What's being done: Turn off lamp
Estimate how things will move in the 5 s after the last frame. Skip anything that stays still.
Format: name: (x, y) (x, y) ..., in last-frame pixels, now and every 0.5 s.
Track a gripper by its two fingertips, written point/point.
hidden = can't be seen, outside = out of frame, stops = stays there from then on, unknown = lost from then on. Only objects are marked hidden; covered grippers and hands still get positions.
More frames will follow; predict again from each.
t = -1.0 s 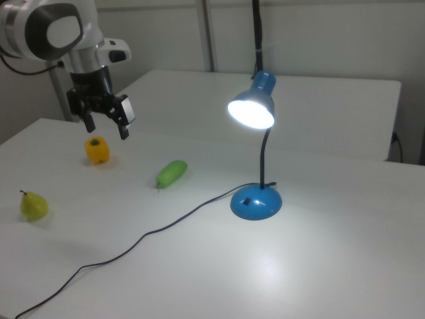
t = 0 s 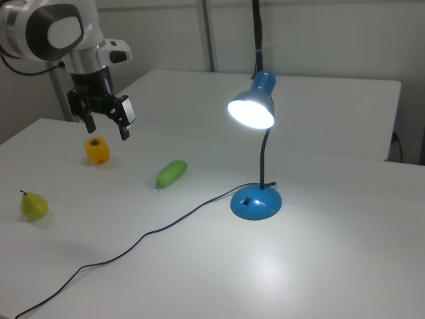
robot gripper: (92, 131)/(125, 138) (96, 134)/(121, 140) (101, 136)/(118, 141) (104, 138)/(115, 141) (108, 139)/(112, 140) (119, 145)/(123, 146) (133, 151)/(136, 152) (150, 157)/(153, 158) (183, 163)/(186, 163) (205, 172)/(208, 173) (225, 183)/(228, 184)

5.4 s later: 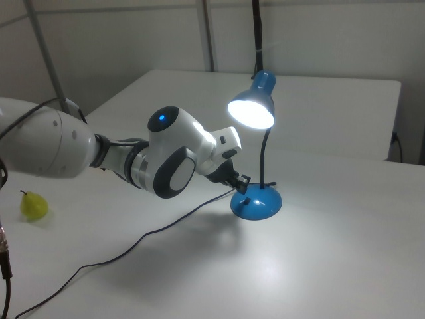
robot gripper: (241, 192)/(244, 193) (243, 196)/(246, 197) (246, 200)/(248, 201) (247, 202)/(249, 203) (247, 203)/(250, 204) (226, 203)/(232, 205) (189, 202)/(199, 205) (155, 186)/(171, 191) (122, 161)/(146, 168) (90, 137)/(121, 146) (90, 136)/(124, 143)

